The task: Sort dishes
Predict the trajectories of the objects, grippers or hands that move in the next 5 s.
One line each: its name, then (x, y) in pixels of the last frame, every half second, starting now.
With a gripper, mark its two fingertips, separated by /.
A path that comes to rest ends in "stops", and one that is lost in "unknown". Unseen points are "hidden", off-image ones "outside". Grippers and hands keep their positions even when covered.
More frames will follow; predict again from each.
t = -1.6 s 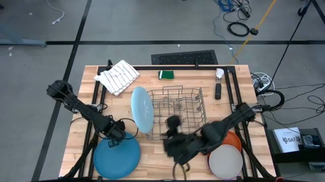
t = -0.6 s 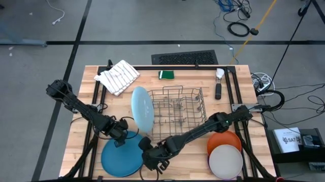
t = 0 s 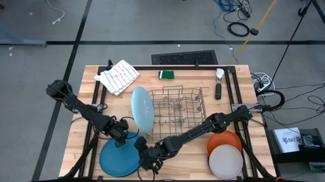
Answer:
dark blue plate: (122, 154) (122, 153) (122, 152) (120, 151) (116, 151) (122, 132) (145, 116) (156, 118) (156, 118) (157, 120) (157, 113)
robot's left gripper: (120, 133)/(121, 135) (121, 132)/(121, 135) (123, 130)/(123, 133) (124, 135)/(124, 138) (122, 141)/(120, 144) (110, 109)/(108, 114) (120, 113)/(119, 117) (129, 119)/(124, 130) (141, 120)/(138, 129) (141, 123)/(141, 124) (143, 120)/(143, 120)
robot's right gripper: (142, 156)/(138, 152) (138, 154)/(138, 154) (139, 154)/(139, 154) (141, 155)/(141, 155) (138, 153)/(138, 153) (144, 139)/(144, 139) (175, 124)/(175, 123) (181, 125)/(181, 125) (181, 125)/(181, 125) (184, 127)/(182, 124) (193, 111)/(193, 100)

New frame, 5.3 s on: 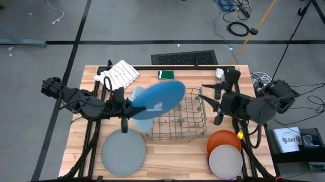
dark blue plate: (157, 100) (158, 100) (158, 100) (156, 103) (154, 105) (154, 106) (153, 108) (153, 109) (152, 108) stops
robot's left gripper: (147, 107)/(147, 107) (153, 105)/(153, 105) (151, 102)/(151, 102) (152, 106)/(153, 107) (152, 108)/(152, 108) (151, 108)/(151, 108) (151, 112)/(151, 112) stops
robot's right gripper: (198, 94)/(201, 86) (195, 96)/(198, 91) (207, 98)/(207, 97) (211, 92)/(211, 92) (206, 102)/(206, 102) (202, 111)/(202, 111) (178, 113)/(178, 113) (166, 107)/(166, 107) (164, 99)/(164, 99) (159, 100)/(159, 100) (158, 102)/(158, 102)

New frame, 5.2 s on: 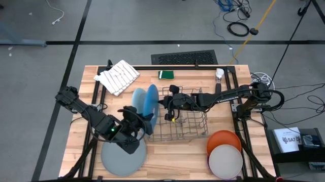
robot's left gripper: (151, 113)/(154, 114) (155, 111)/(158, 113) (154, 105)/(157, 107) (153, 104)/(156, 107) (154, 110)/(157, 114) (144, 147)/(145, 153) (140, 171)/(141, 177) (137, 175)/(138, 180) (133, 171)/(134, 176) (130, 167)/(132, 172) (130, 168)/(130, 168)
robot's right gripper: (159, 101)/(159, 101) (159, 100)/(159, 100) (159, 102)/(159, 102) (153, 104)/(153, 104) (151, 110)/(151, 110) (158, 114)/(158, 114) (159, 111)/(159, 111) stops

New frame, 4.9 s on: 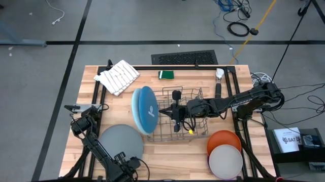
gray plate: (120, 147) (122, 148) (129, 151) (132, 159) (133, 163) (133, 163) (132, 161) (131, 158) (129, 154) (128, 151) (129, 147)
robot's left gripper: (130, 167)/(130, 168) (130, 172)/(130, 172) (130, 160)/(130, 160) (132, 157)/(132, 157) (135, 179)/outside outside outside (129, 173)/(131, 181) (131, 171)/(134, 179) (137, 168)/(138, 171) (137, 169)/(137, 169)
robot's right gripper: (159, 111)/(159, 111) (159, 111)/(159, 111) (159, 112)/(159, 112) (161, 123)/(161, 123) (163, 131)/(162, 125) stops

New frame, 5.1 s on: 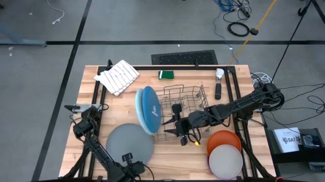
gray plate: (129, 146) (130, 146) (130, 146) (131, 147) (130, 144) (129, 142) (127, 149) (127, 155) (134, 157) (153, 150) (177, 129)
robot's left gripper: (136, 169)/(136, 169) (135, 167)/(135, 167) (137, 167)/(137, 167) (138, 167)/(138, 167) (139, 168)/(139, 168) (140, 168)/(140, 168) (142, 170)/(142, 170) (139, 171)/(140, 177) (135, 159)/(134, 166) (138, 151)/(138, 158) (152, 140)/(152, 147)
robot's right gripper: (163, 130)/(162, 125) (165, 134)/(163, 128) (165, 147)/(163, 142) (154, 157)/(150, 151) (149, 154)/(147, 151) (148, 151)/(148, 151) (148, 158)/(148, 158) (149, 163)/(149, 163) (161, 164)/(161, 164) (185, 155)/(185, 155) (204, 137)/(204, 137)

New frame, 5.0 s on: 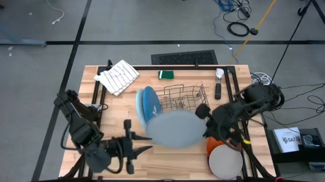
gray plate: (177, 129) (176, 127) (176, 125) (178, 122) (180, 119) (182, 116) (177, 110) (172, 105) (166, 103) (165, 103) (165, 105)
robot's left gripper: (152, 140)/(152, 147) (164, 138)/(164, 146) (164, 133)/(164, 144) (170, 133)/(169, 142) (171, 137)/(171, 137) (174, 124)/(174, 125) (173, 118)/(173, 119) (171, 114)/(171, 114) (164, 112)/(165, 112) (166, 114)/(167, 114) (168, 118)/(168, 118)
robot's right gripper: (204, 137)/(204, 137) (203, 133)/(202, 133) (201, 132)/(201, 132) (201, 132)/(201, 132) (199, 129)/(197, 127) (192, 111)/(190, 103) (192, 88)/(194, 81) (191, 94)/(191, 93) (173, 110)/(173, 110) (169, 104)/(169, 104) (170, 102)/(170, 102)

